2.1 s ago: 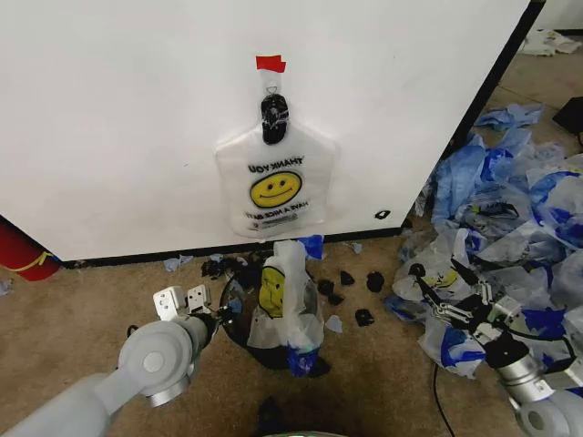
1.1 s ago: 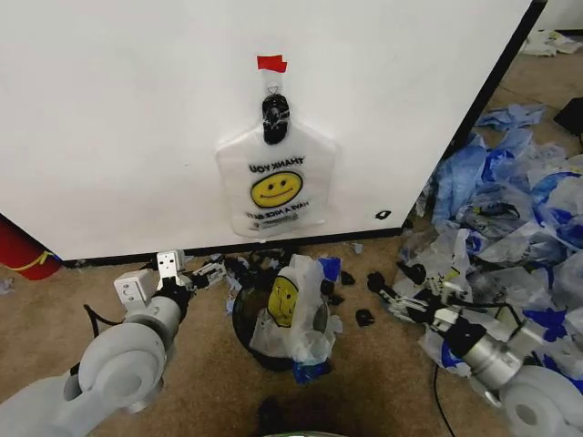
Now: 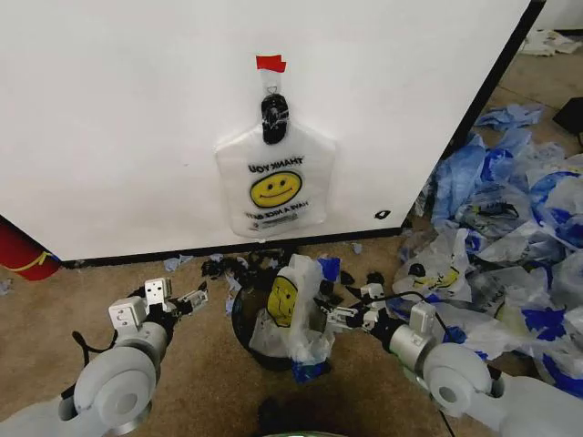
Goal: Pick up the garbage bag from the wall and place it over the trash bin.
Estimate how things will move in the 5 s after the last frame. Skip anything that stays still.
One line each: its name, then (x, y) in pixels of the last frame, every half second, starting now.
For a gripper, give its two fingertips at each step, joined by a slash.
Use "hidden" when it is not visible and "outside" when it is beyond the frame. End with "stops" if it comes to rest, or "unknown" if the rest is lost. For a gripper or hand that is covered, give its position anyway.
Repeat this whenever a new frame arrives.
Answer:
white smiley bag with blue handles: (296, 316) (296, 316) (296, 316) (299, 316) (309, 314) (319, 311) (329, 295) (348, 268) (359, 264) (366, 272) (366, 275)
black mesh trash bin: (281, 320) (281, 320) (281, 320) (281, 320) (283, 320) (293, 319) (302, 304) (323, 288) (338, 295) (346, 303) (343, 304)
robot's left gripper: (168, 290)/(205, 282) (170, 294)/(207, 287) (169, 295)/(206, 287) (170, 296)/(207, 288) (174, 295)/(210, 289) (174, 294)/(211, 288) (175, 284)/(213, 278) (224, 250)/(257, 249) (282, 219)/(315, 235) (335, 202)/(370, 215) (346, 229)/(380, 245)
robot's right gripper: (344, 286)/(318, 297) (339, 284)/(312, 296) (336, 285)/(308, 296) (332, 288)/(307, 298) (326, 291)/(317, 295) (327, 295)/(326, 295) (333, 276)/(333, 276) (350, 250)/(349, 251) (360, 249)/(360, 249) (365, 253)/(365, 254) (361, 257)/(361, 257)

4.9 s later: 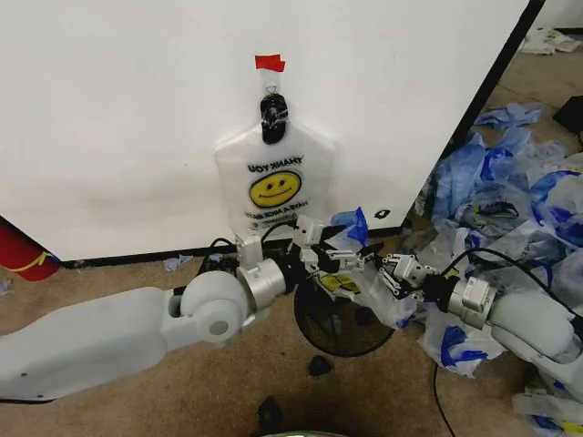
white smiley bag with blue handles: (366, 274) (364, 277) (365, 277) (365, 276) (362, 275) (361, 269) (360, 263) (356, 263) (352, 261) (348, 261) (348, 257)
black mesh trash bin: (343, 304) (342, 306) (343, 303) (345, 300) (345, 296) (344, 287) (342, 276) (339, 271) (337, 265) (335, 262) (335, 255)
robot's left gripper: (346, 227)/(381, 243) (349, 233)/(381, 249) (355, 235)/(369, 243) (358, 240)/(359, 241) (324, 229)/(324, 229) (305, 237)/(305, 237) (297, 246)/(297, 246) (291, 251)/(291, 251) (283, 255)/(283, 255) (274, 263)/(274, 263) (267, 270)/(267, 270)
robot's right gripper: (361, 256)/(361, 257) (360, 258)/(359, 259) (363, 255)/(363, 255) (363, 255)/(363, 256) (364, 255)/(364, 255) (367, 247)/(367, 248) (373, 232)/(373, 232) (372, 229)/(372, 229) (375, 222)/(375, 223) (376, 221)/(376, 221) (380, 218)/(380, 219)

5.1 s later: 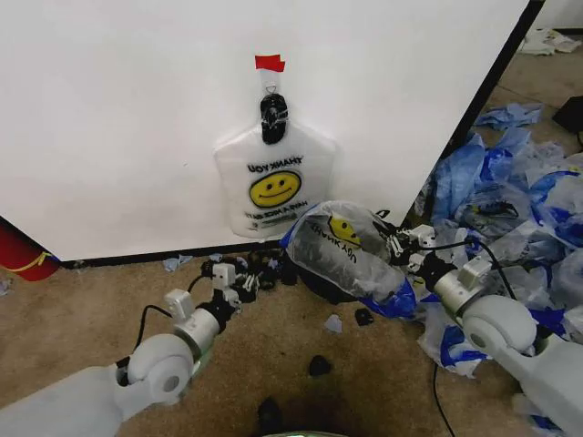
white smiley bag with blue handles: (348, 256) (337, 259) (333, 262) (334, 262) (334, 262) (334, 262) (334, 261) (334, 261) (331, 259) (330, 255) (329, 250)
black mesh trash bin: (335, 253) (327, 256) (324, 259) (325, 259) (326, 259) (326, 259) (326, 258) (326, 257) (326, 254) (327, 249) (329, 243)
robot's left gripper: (265, 262)/(268, 262) (293, 294)/(313, 296) (286, 289)/(316, 288) (292, 286)/(320, 282) (305, 279)/(334, 274) (312, 279)/(333, 276) (319, 278)/(324, 277) (320, 279)/(320, 279) (311, 281)/(311, 281) (298, 287)/(299, 287) (287, 287)/(287, 287)
robot's right gripper: (379, 220)/(378, 220) (367, 225)/(367, 225) (365, 227)/(365, 227) (364, 228)/(363, 228) (364, 228)/(364, 228) (365, 228)/(365, 228) (365, 227)/(365, 228) (365, 227)/(365, 227) (366, 225)/(366, 226) (367, 221)/(367, 221) (369, 216)/(369, 216)

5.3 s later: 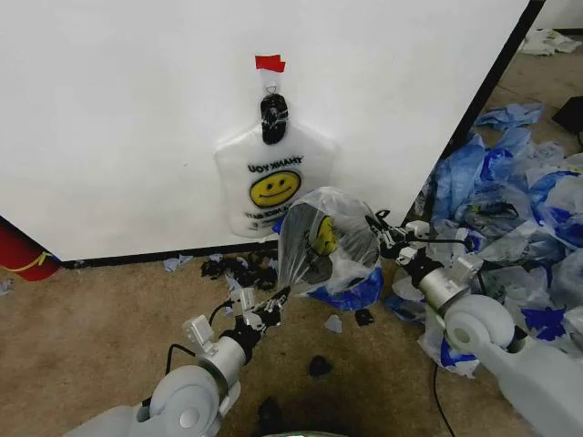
white smiley bag with blue handles: (329, 247) (330, 247) (329, 248) (326, 244) (322, 242) (317, 244) (313, 246) (310, 247) (310, 248) stops
black mesh trash bin: (330, 240) (330, 240) (329, 240) (326, 237) (323, 235) (319, 236) (315, 238) (313, 239) (313, 240) (315, 240) (318, 240)
robot's left gripper: (289, 289)/(289, 289) (293, 291)/(293, 291) (295, 292)/(295, 292) (298, 293)/(303, 292) (282, 303)/(301, 298) (304, 301)/(329, 298) (303, 301)/(329, 298) (306, 299)/(323, 296) (311, 294)/(314, 294) (310, 302)/(310, 302) (305, 312)/(305, 312)
robot's right gripper: (372, 215)/(371, 215) (373, 213)/(373, 213) (372, 213)/(372, 213) (370, 215)/(370, 215) (369, 211)/(368, 211) (361, 216)/(361, 216) (359, 223)/(359, 222) (359, 222)/(358, 222) (358, 223)/(358, 223) (359, 227)/(359, 227) (363, 228)/(362, 228)

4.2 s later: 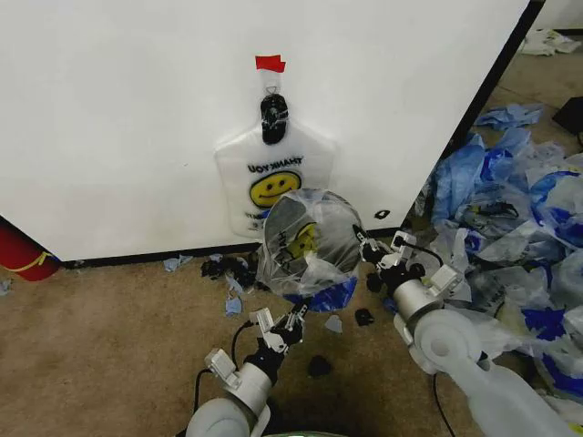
white smiley bag with blue handles: (310, 249) (312, 250) (315, 251) (316, 250) (317, 249) (312, 252) (311, 255) (313, 258) (315, 260) (313, 255) (309, 248)
black mesh trash bin: (313, 240) (316, 240) (319, 240) (321, 241) (322, 241) (315, 245) (313, 247) (314, 251) (315, 255) (315, 253) (313, 249)
robot's left gripper: (310, 296)/(311, 296) (308, 309)/(308, 309) (301, 312)/(301, 312) (299, 311)/(299, 311) (303, 316)/(303, 316) (298, 312)/(298, 312) (297, 317)/(303, 316) (275, 325)/(297, 323) (224, 297)/(252, 291) (253, 257)/(273, 253) (303, 255)/(307, 255)
robot's right gripper: (359, 224)/(358, 224) (361, 228)/(360, 228) (365, 229)/(365, 229) (367, 230)/(367, 229) (369, 229)/(369, 229) (361, 235)/(361, 235) (360, 238)/(360, 238) (360, 241)/(360, 241) (360, 242)/(360, 242) (354, 233)/(354, 233) (352, 222)/(352, 222)

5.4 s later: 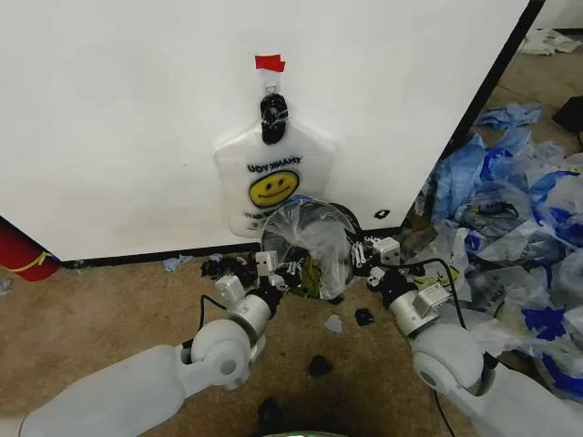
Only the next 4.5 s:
white smiley bag with blue handles: (307, 249) (302, 251) (299, 257) (304, 253) (307, 251) (304, 251) (301, 252) (298, 256) stops
black mesh trash bin: (312, 249) (304, 252) (301, 256) (308, 251) (312, 249) (309, 249) (304, 249) (303, 252) (302, 252) (299, 256)
robot's left gripper: (306, 252)/(307, 252) (307, 244)/(307, 244) (315, 242)/(315, 242) (323, 240)/(323, 240) (329, 238)/(329, 238) (344, 228)/(344, 228) (343, 219)/(344, 219) (346, 237)/(346, 237) (337, 219)/(337, 219) (340, 245)/(340, 245)
robot's right gripper: (349, 223)/(348, 223) (342, 226)/(342, 226) (338, 230)/(338, 230) (344, 229)/(344, 229) (346, 225)/(346, 225) (344, 225)/(343, 225) (339, 229)/(339, 229) (338, 230)/(338, 230) (334, 236)/(334, 237) (335, 235)/(335, 235)

